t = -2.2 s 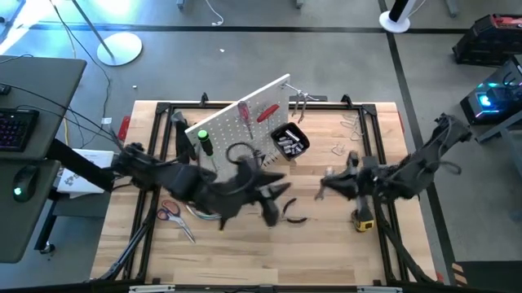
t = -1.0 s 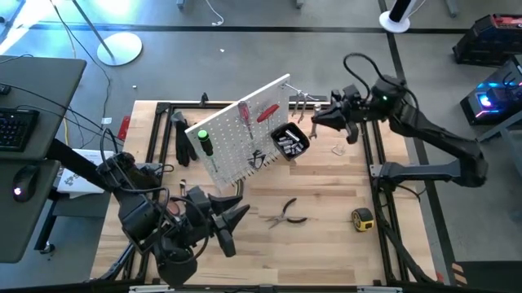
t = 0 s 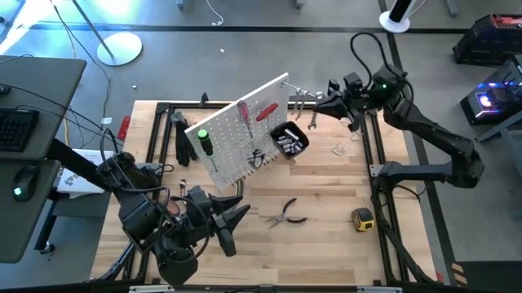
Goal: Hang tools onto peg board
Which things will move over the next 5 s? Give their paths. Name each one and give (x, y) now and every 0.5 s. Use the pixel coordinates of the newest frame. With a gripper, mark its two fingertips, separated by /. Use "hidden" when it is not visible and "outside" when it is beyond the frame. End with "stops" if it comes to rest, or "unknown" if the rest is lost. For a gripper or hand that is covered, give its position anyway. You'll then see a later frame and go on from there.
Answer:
small silver wrench: (316, 111) (315, 112) (310, 107) stops
robot's left gripper: (243, 196)/(250, 204) (245, 196)/(251, 204) (245, 196)/(251, 204) (243, 195)/(249, 203) (238, 197)/(243, 205) (210, 224)/(215, 231) (201, 234)/(207, 240) (222, 209)/(229, 213) (242, 181)/(249, 182) (248, 178)/(255, 180) (245, 185)/(252, 187)
robot's right gripper: (311, 109)/(311, 109) (311, 110)/(311, 110) (304, 109)/(304, 109) (319, 108)/(316, 104) (343, 147)/(342, 143) (347, 151)/(348, 148) (322, 161)/(324, 160) (303, 115)/(303, 115) (298, 103)/(298, 103) (273, 97)/(273, 97) (275, 110)/(275, 110)

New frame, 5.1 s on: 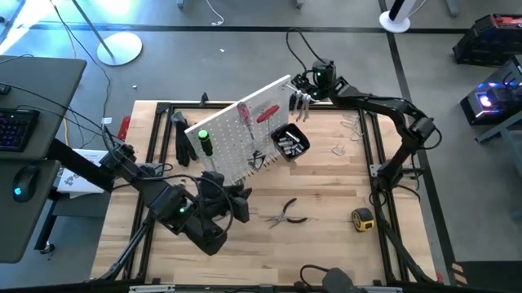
small silver wrench: (307, 108) (310, 126) (313, 146) (304, 168) (302, 178) stops
white pegboard with tools: (244, 132) (245, 141) (246, 151) (239, 164) stops
robot's left gripper: (244, 185)/(251, 188) (234, 174)/(241, 178) (225, 166)/(231, 172) (223, 168)/(228, 175) (217, 166)/(222, 173) (204, 175)/(207, 183) (214, 184)/(218, 191) (215, 193)/(218, 201) (214, 199)/(217, 208) (216, 201)/(219, 209) (222, 206)/(224, 215)
robot's right gripper: (276, 112)/(276, 112) (282, 128)/(282, 128) (290, 143)/(290, 143) (290, 165)/(290, 165) (296, 154)/(296, 154) (334, 174)/(334, 173) (356, 214)/(364, 205) (358, 213)/(371, 209) (360, 215)/(374, 214) (358, 219)/(372, 217) (358, 216)/(369, 213)

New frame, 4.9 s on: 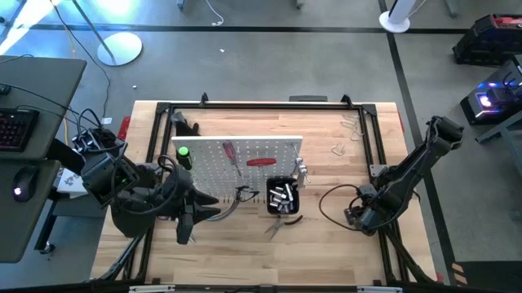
small silver wrench: (301, 179) (301, 179) (301, 179) (301, 178) (301, 175) (302, 170) (301, 167) stops
yellow and black tape measure: hidden (339, 216) hidden hidden hidden hidden hidden hidden (282, 213) stops
robot's left gripper: (219, 201)/(222, 210) (215, 238)/(215, 248) (209, 267)/(209, 277) (212, 255)/(213, 265) (215, 252)/(216, 262) (218, 249)/(220, 258) (219, 249)/(221, 258) (219, 249)/(220, 258) (215, 244)/(216, 254) (194, 251)/(196, 260) (190, 270)/(192, 272)
robot's right gripper: (359, 217)/(370, 215) (345, 214)/(353, 206) (316, 254)/(317, 238) (286, 235)/(285, 220) (285, 221)/(284, 207) (283, 221)/(282, 207) (282, 219)/(281, 204) (283, 224)/(283, 199) (291, 225)/(293, 197) (314, 256)/(318, 229) (323, 279)/(327, 255)

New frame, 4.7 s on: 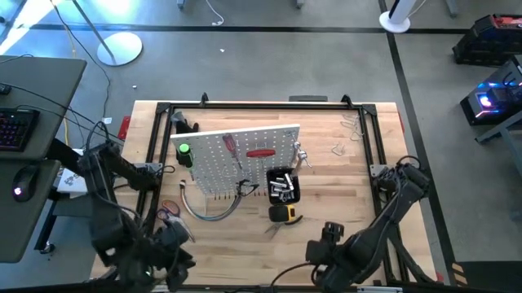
robot's left gripper: (193, 259)/(195, 264) (191, 268)/(192, 270) (195, 239)/(195, 239) (179, 219)/(179, 219) (179, 195)/(179, 195) (180, 198)/(180, 198) (177, 200)/(177, 200) (180, 205)/(180, 205) (187, 207)/(187, 207) (190, 210)/(190, 210) (191, 220)/(191, 220)
robot's right gripper: (317, 268)/(321, 242) (326, 289)/(333, 266) (328, 286)/(338, 265) (325, 273)/(335, 251) (322, 269)/(332, 248) (305, 271)/(317, 252) (286, 256)/(294, 249) (300, 235)/(300, 235) (316, 213)/(316, 213) (309, 214)/(309, 214) (299, 213)/(299, 213)

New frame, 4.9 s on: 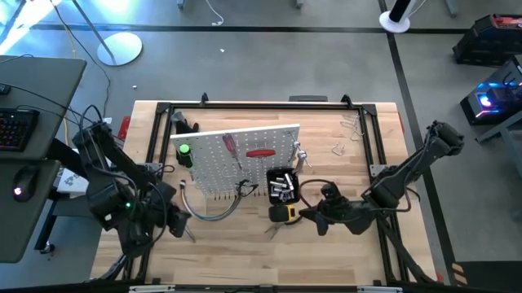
small silver wrench: (299, 166) (300, 166) (300, 166) (303, 166) (312, 166) (325, 167) (331, 168) (329, 168) (332, 168) stops
white pegboard with tools: (237, 161) (237, 161) (237, 161) (241, 161) (252, 160) (267, 159) (272, 159) stops
yellow and black tape measure: (282, 213) (282, 213) (282, 213) (285, 213) (291, 214) (301, 215) stops
robot's left gripper: (191, 215)/(191, 215) (178, 207)/(178, 207) (183, 190)/(183, 190) (187, 176)/(187, 176) (200, 166)/(200, 166) (216, 163)/(216, 163) (205, 156)/(205, 156) (194, 157)/(194, 157) (199, 181)/(199, 181) (198, 188)/(198, 188) (198, 187)/(198, 187)
robot's right gripper: (299, 213)/(299, 213) (299, 215)/(299, 215) (300, 217)/(300, 217) (300, 217)/(300, 217) (299, 217)/(299, 217) (299, 217)/(299, 217) (301, 220)/(301, 220) (322, 244)/(322, 244) (333, 251)/(333, 251) (334, 246)/(334, 246) (334, 243)/(334, 243)

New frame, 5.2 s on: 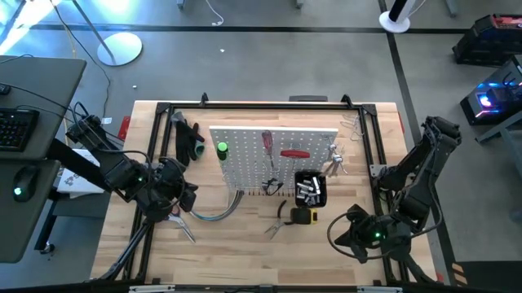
robot's right gripper: (334, 242)/(334, 242) (348, 269)/(348, 269) outside outside outside (329, 291)/(329, 291) (322, 286)/(322, 286) stops

